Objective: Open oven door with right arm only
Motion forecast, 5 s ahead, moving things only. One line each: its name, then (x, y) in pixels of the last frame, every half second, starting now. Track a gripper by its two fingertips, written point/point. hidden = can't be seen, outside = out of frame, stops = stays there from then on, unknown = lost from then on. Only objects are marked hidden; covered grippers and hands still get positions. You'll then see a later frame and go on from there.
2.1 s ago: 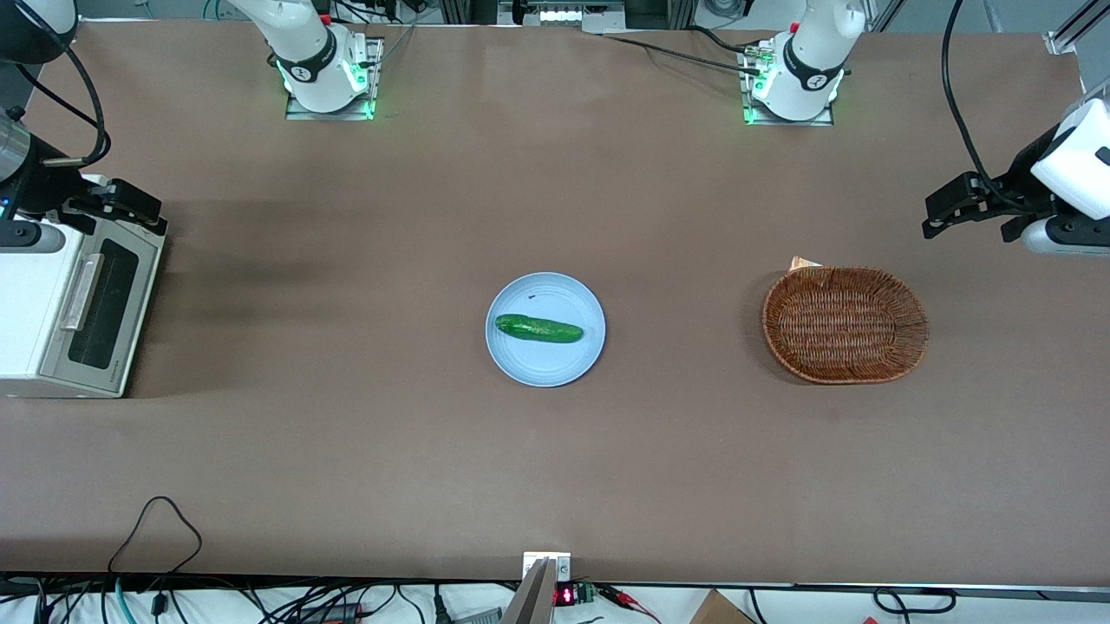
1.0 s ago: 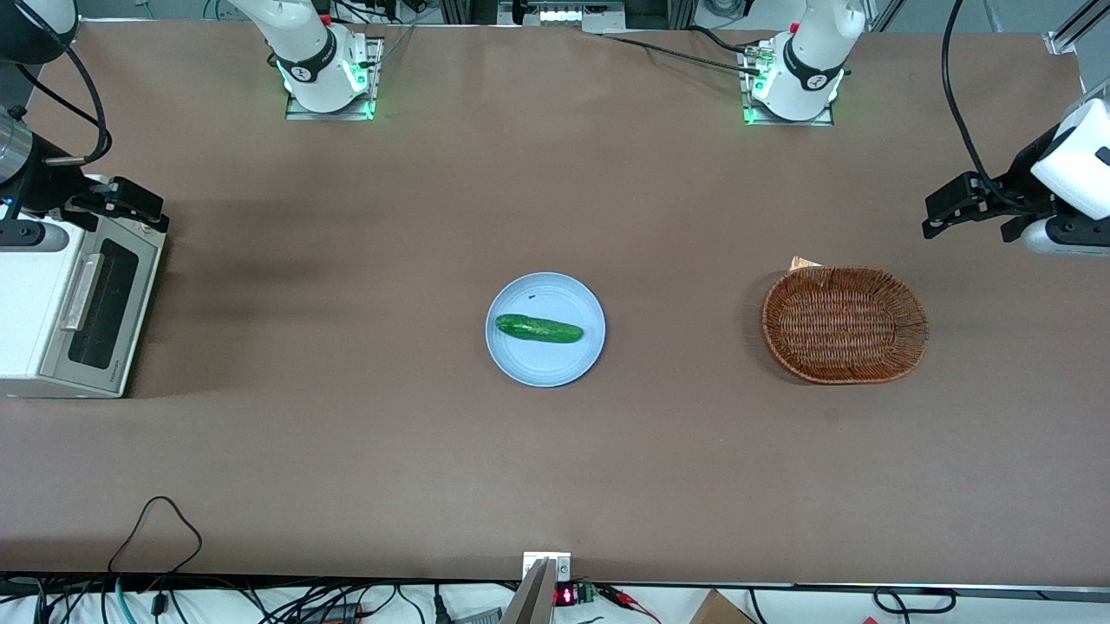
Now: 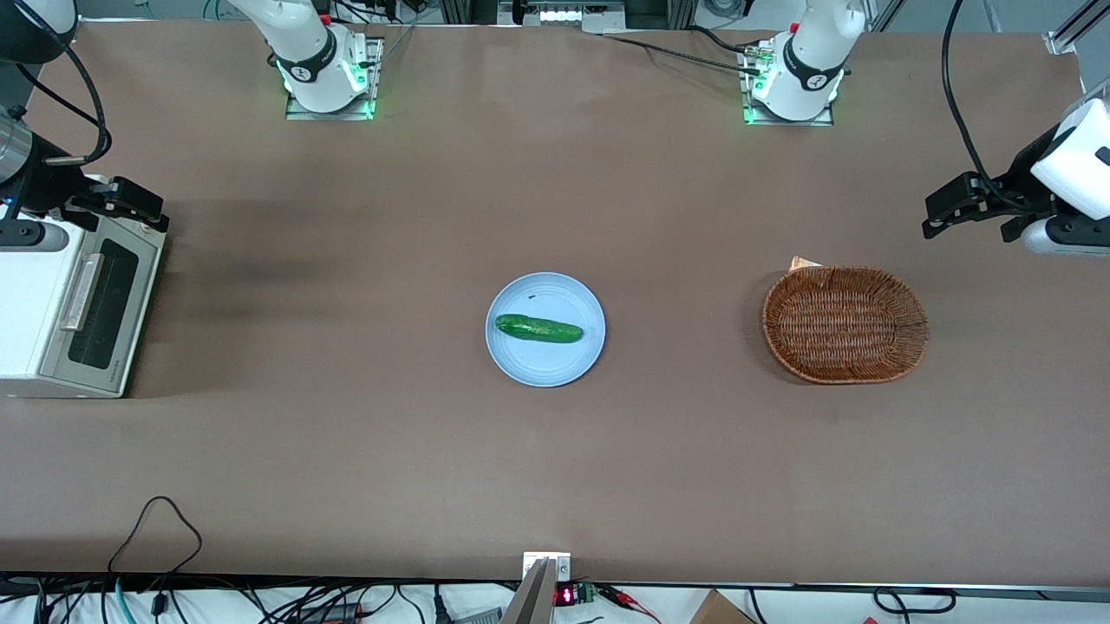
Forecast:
gripper: (98, 226)/(163, 226) (112, 227)/(159, 227) (140, 226)/(142, 226) (138, 204)/(139, 204) (118, 201)/(120, 201) (82, 258)/(84, 258) (87, 281)/(88, 281) (76, 287)/(78, 288) (79, 289)/(81, 290) (79, 289)/(81, 290) (89, 290)/(90, 291)

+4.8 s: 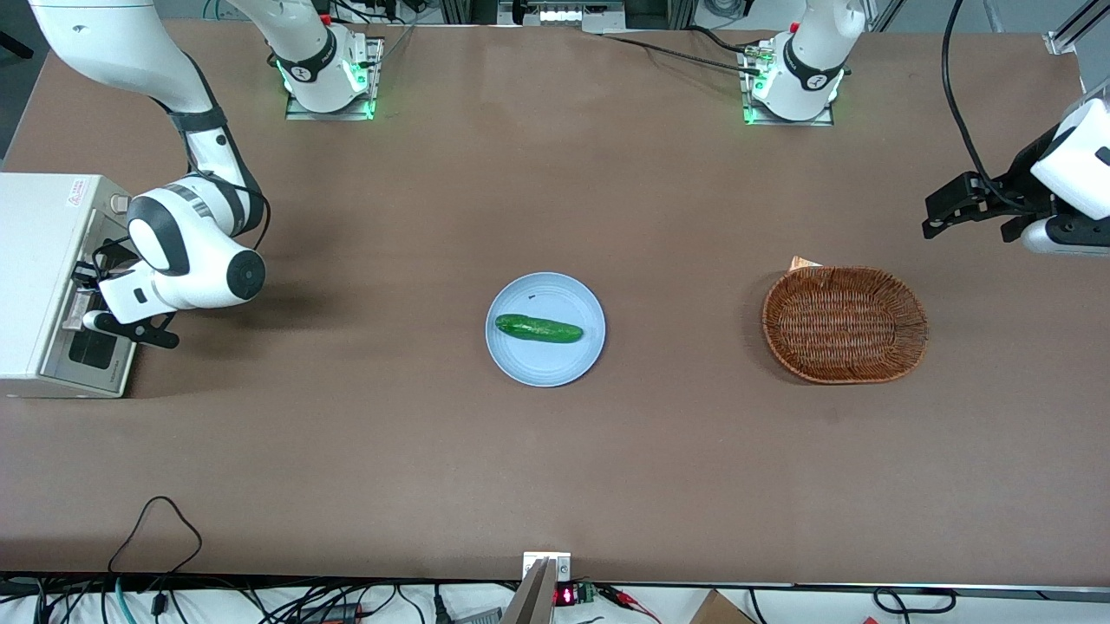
oven door with glass window: (102, 310) (119, 310) (136, 310) (153, 312) (165, 316) (171, 318) stops
gripper: (82, 290)/(84, 290) (111, 293)/(112, 293) (150, 301)/(151, 301) (188, 309)/(189, 310) (207, 311)/(209, 311) (216, 311)/(217, 311) (224, 309)/(225, 309) (226, 307)/(227, 308) (249, 298)/(250, 298) (240, 268)/(250, 269) (190, 263)/(233, 272)

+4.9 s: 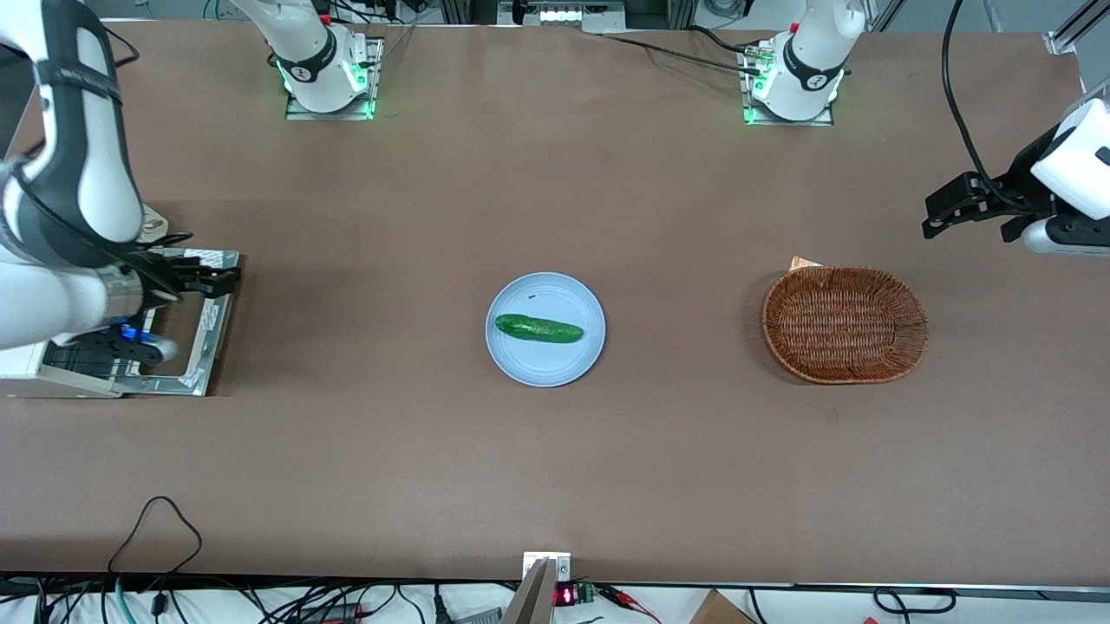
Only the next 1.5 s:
gripper: (202, 263)/(237, 272) (175, 269)/(227, 276) (143, 263)/(202, 266) (128, 244)/(188, 246)

